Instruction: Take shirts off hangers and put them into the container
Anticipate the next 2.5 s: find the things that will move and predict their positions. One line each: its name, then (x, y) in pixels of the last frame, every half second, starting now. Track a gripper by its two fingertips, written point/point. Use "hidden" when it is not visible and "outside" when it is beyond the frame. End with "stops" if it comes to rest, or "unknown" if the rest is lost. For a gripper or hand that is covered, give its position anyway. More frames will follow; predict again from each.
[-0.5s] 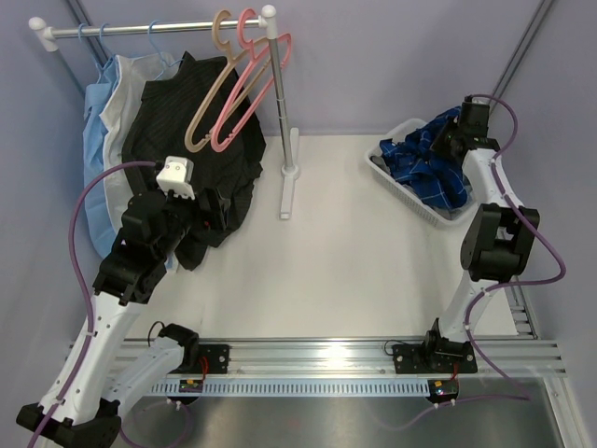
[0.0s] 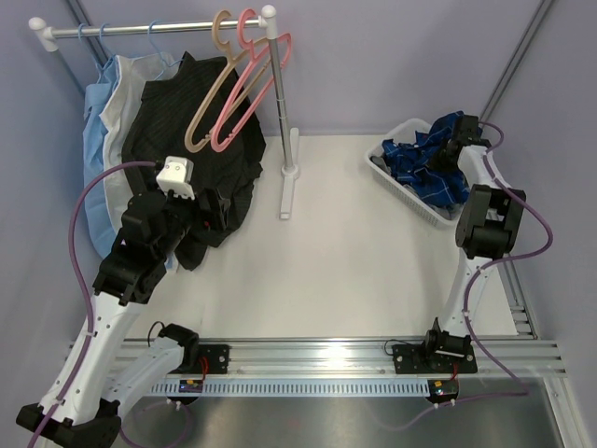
robot's left gripper: (193, 195)/(228, 200) (194, 195)/(229, 200) (194, 195)/(229, 200) (169, 194)/(208, 197) (147, 202)/(188, 204) (141, 211)/(183, 212)
robot's right gripper: (424, 175)/(425, 175) (424, 175)/(429, 178) (442, 144)/(461, 155) (480, 134)/(519, 151) (484, 186)/(528, 194) (485, 192)/(529, 198)

